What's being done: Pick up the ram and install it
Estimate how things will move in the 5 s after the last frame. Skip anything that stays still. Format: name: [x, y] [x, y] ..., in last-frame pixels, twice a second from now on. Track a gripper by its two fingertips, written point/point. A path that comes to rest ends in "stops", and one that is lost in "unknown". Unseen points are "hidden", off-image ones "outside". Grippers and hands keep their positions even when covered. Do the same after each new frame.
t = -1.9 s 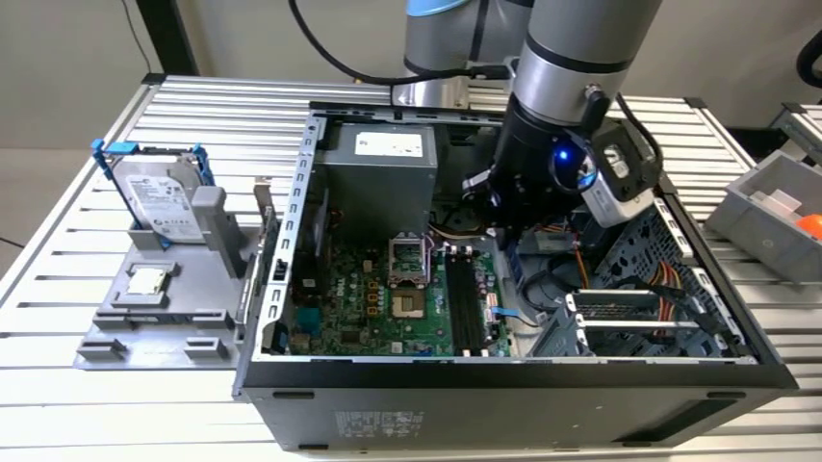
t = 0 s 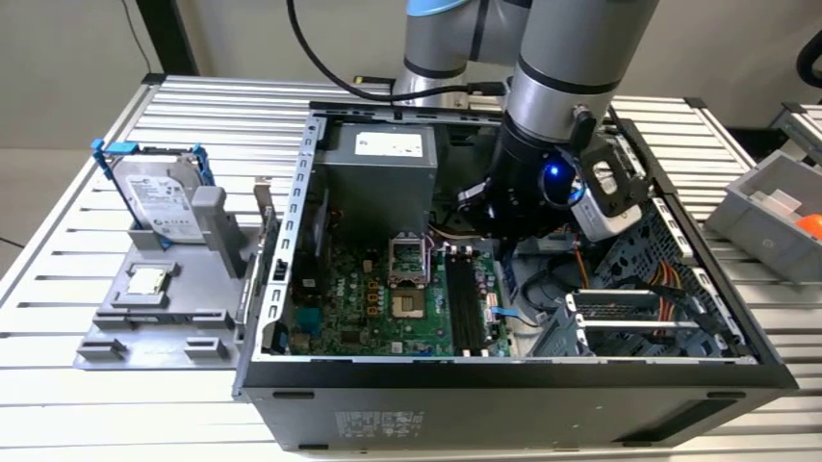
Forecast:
RAM stick: [503, 261] [501, 263] [499, 266] [497, 269] [496, 270] [495, 272] [494, 275] [494, 278] [492, 282] stops
gripper: [501, 255]/[501, 255] [499, 257]/[499, 257] [496, 261]/[496, 261] [496, 262]/[496, 262] [495, 263]/[495, 263] [495, 266]/[495, 266] [494, 269]/[494, 269] [492, 272]/[492, 272] [491, 275]/[491, 275] stops

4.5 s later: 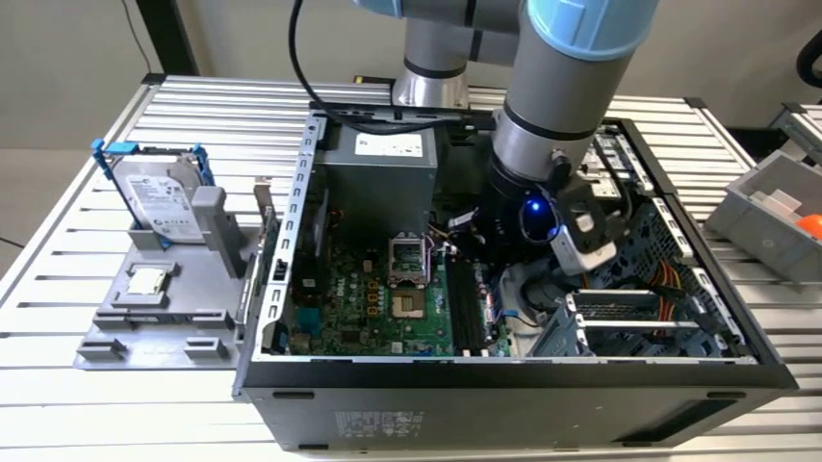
RAM stick: [491, 285] [490, 287] [489, 288] [489, 290] [488, 291] [488, 293] [487, 295] stops
gripper: [490, 278]/[490, 278] [489, 281]/[489, 281] [488, 282]/[488, 282] [488, 282]/[488, 282] [488, 285]/[488, 285] [487, 287]/[487, 287] [486, 290]/[486, 290] stops

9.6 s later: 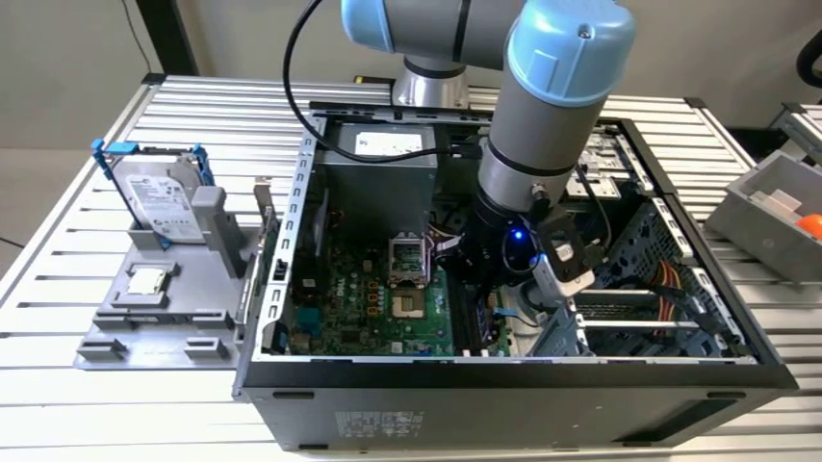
gripper: [478, 298]/[478, 298] [478, 298]/[478, 298] [477, 299]/[477, 299] [477, 299]/[477, 299] [477, 299]/[477, 299] [514, 294]/[445, 292] [515, 294]/[445, 292] [516, 292]/[445, 290] [518, 287]/[447, 285] [520, 283]/[448, 281] [522, 279]/[449, 277]

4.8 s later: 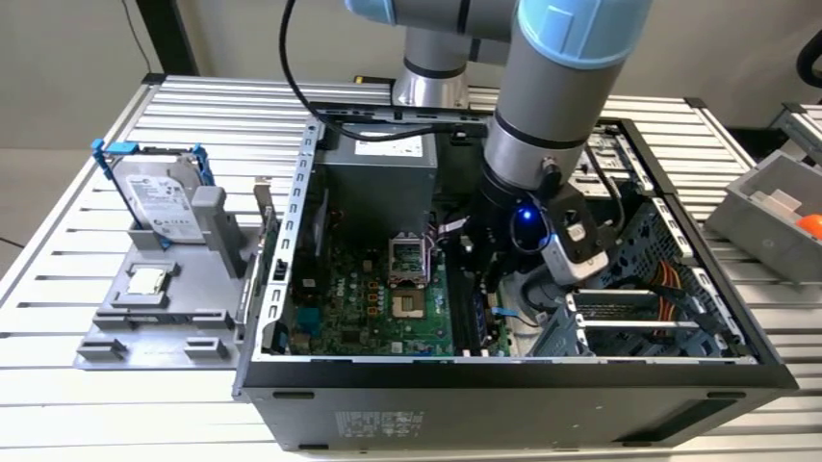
gripper: [521, 281]/[448, 278] [523, 277]/[449, 275] [523, 277]/[449, 275] [484, 283]/[484, 283] stops

